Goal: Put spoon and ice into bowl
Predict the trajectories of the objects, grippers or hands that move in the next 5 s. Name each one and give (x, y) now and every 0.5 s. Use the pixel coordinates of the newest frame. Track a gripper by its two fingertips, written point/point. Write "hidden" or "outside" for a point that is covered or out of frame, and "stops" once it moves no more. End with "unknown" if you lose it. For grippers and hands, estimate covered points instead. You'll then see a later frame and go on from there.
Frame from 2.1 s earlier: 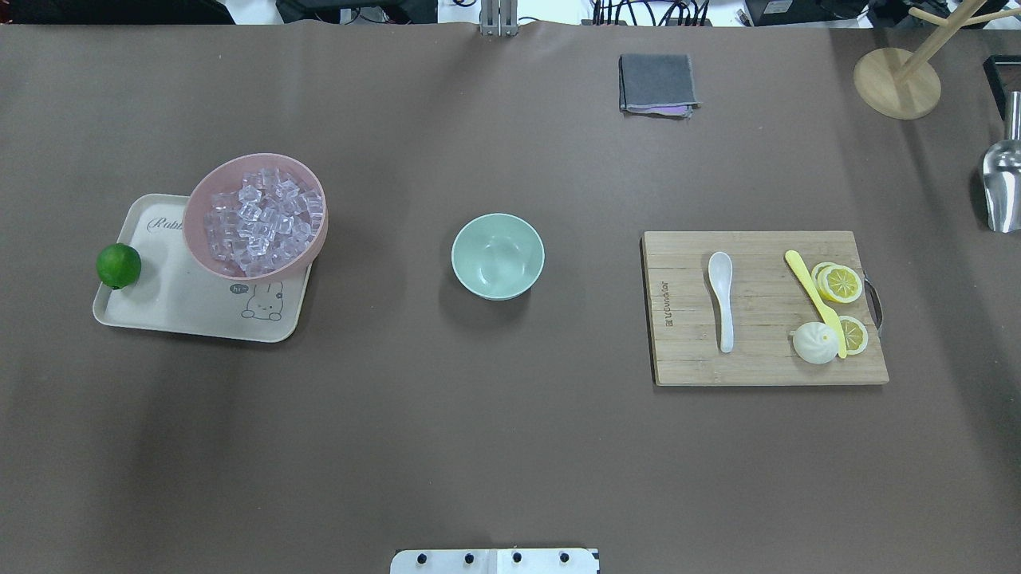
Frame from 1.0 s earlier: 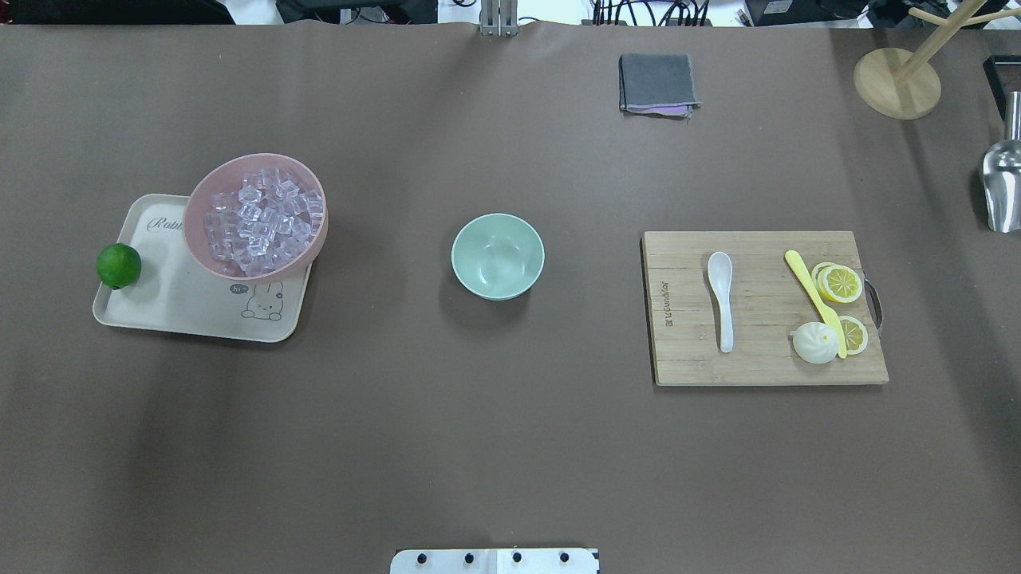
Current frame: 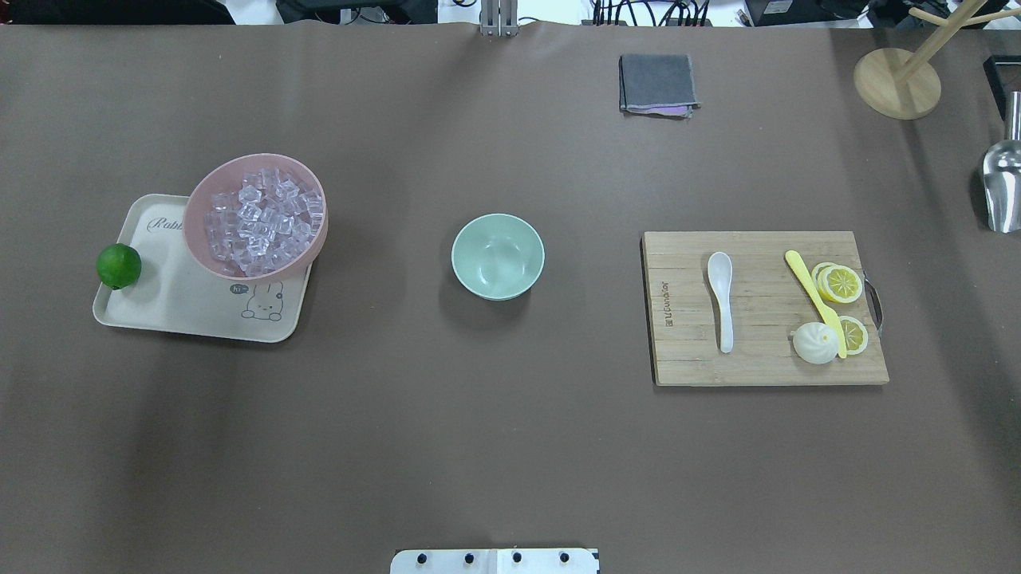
robot's left gripper: outside outside outside outside outside outside outside outside (67, 124)/(110, 140) (123, 121)/(174, 137) (198, 170)/(254, 183)

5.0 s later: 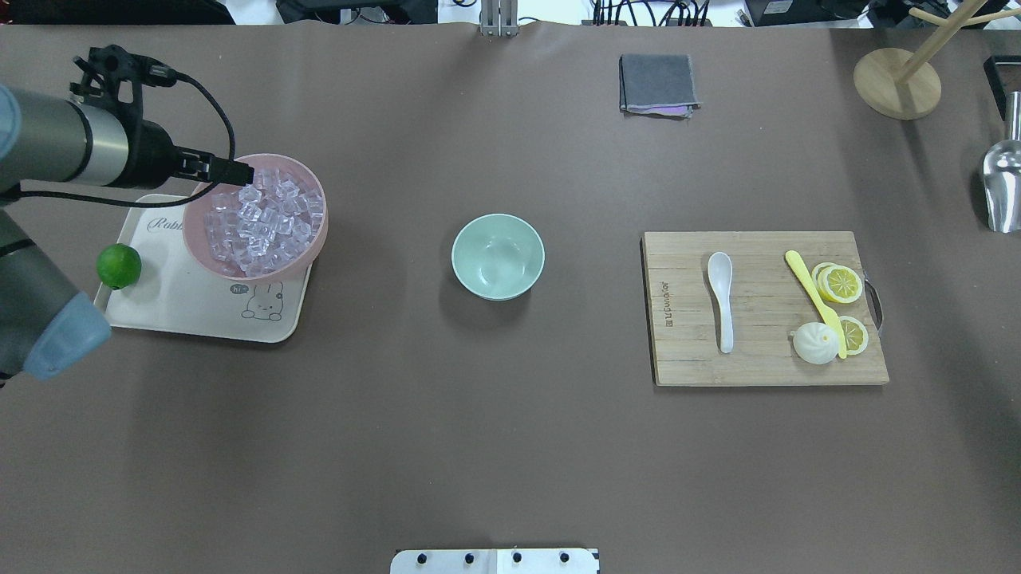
clear ice cube: (258, 250) hidden hidden hidden hidden (258, 250) (258, 250) (258, 250) (251, 233) (252, 191) (306, 172)
robot's left gripper: (193, 165)/(249, 178) (233, 217)/(288, 232) (239, 238)/(288, 252) (251, 245)/(279, 254) (248, 244)/(274, 252) (239, 244)/(266, 251) (242, 244)/(269, 252) (247, 247)/(264, 252) (245, 237)/(258, 241) (235, 196)/(249, 198) (312, 163)/(326, 162)
robot's right gripper: outside (1007, 185)/outside (924, 184)/(980, 184) (897, 185)/(953, 186) (884, 183)/(940, 184) (870, 183)/(926, 184) (869, 184)/(925, 184) (868, 184)/(925, 184) (854, 179)/(910, 179) (829, 187)/(886, 187) (760, 227)/(818, 231)

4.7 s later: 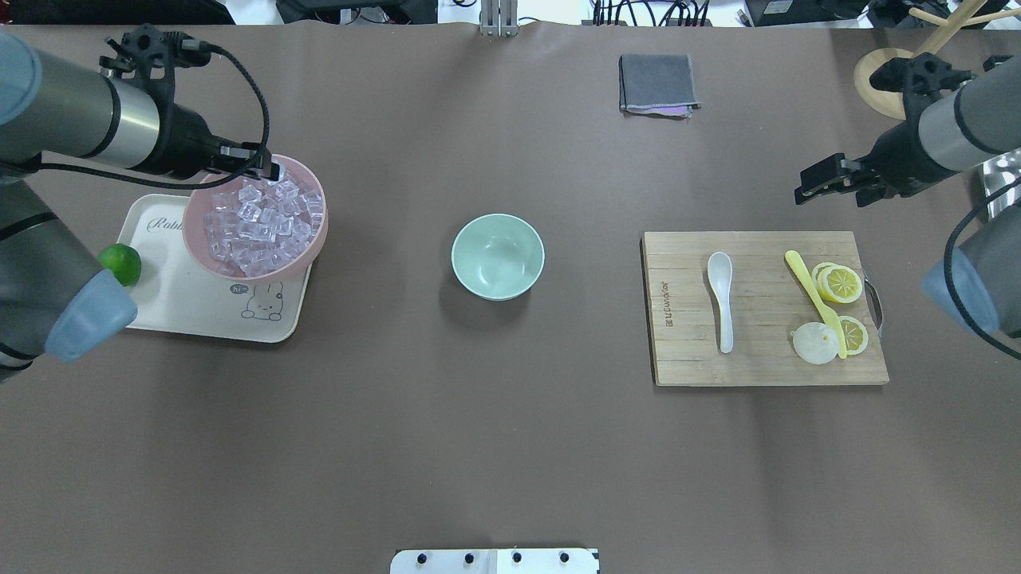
white ceramic spoon: (723, 297) (723, 297) (723, 297) (723, 297) (723, 297) (719, 295) (706, 282) (670, 261) (625, 239) (580, 226) (535, 252)
clear ice cube: (273, 171) (326, 173) (378, 175) (418, 177) (426, 186) (474, 216) (507, 230) (514, 244) (513, 260) (512, 273) hidden
robot's left gripper: (261, 177)/(274, 178) (351, 170)/(366, 169) (404, 180)/(418, 178) (408, 181)/(422, 179) (424, 200)/(438, 199) (456, 223)/(470, 222) (486, 235)/(500, 234) (455, 233)/(511, 231) (342, 191)/(403, 202) (167, 120)/(229, 139) (46, 71)/(106, 104)
robot's right gripper: (802, 197)/(859, 198) (740, 248)/(798, 253) (711, 290)/(765, 292) (708, 309)/(749, 310) (718, 314)/(730, 314) (715, 313)/(725, 313) (701, 298)/(712, 298) (669, 268)/(680, 269) (620, 243)/(631, 244) (566, 245)/(577, 246) (519, 266)/(531, 267)

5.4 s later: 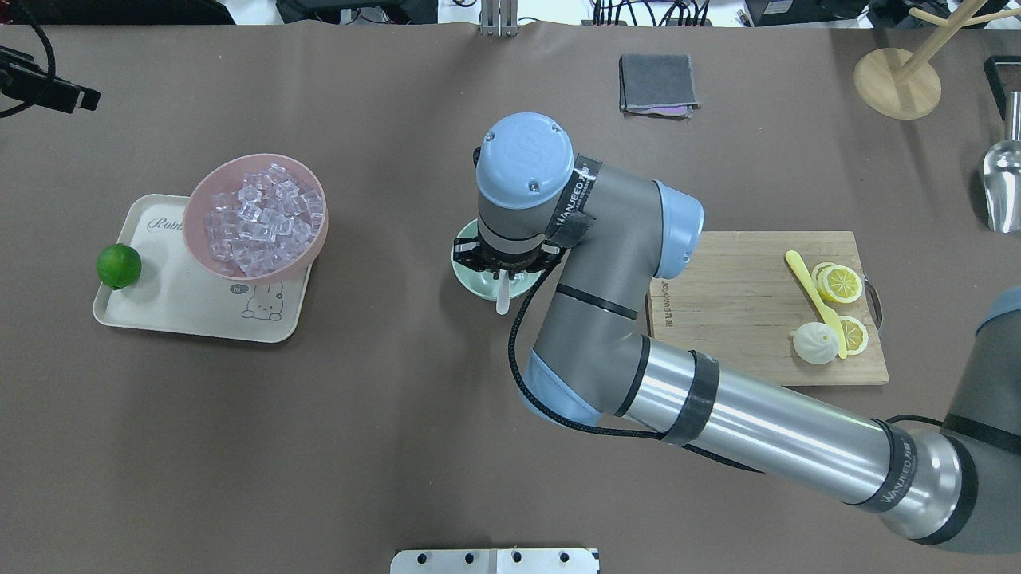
robot's left gripper: (34, 70)/(94, 104) (32, 74)/(93, 106) (31, 76)/(91, 107) (29, 92)/(89, 121) outside/(54, 160) outside/(1, 176) outside outside outside outside outside
robot's right gripper: (495, 272)/(506, 273) (479, 273)/(507, 274) (482, 247)/(547, 247) (627, 210)/(691, 197) (765, 179)/(828, 155) (956, 150)/outside outside outside outside outside outside

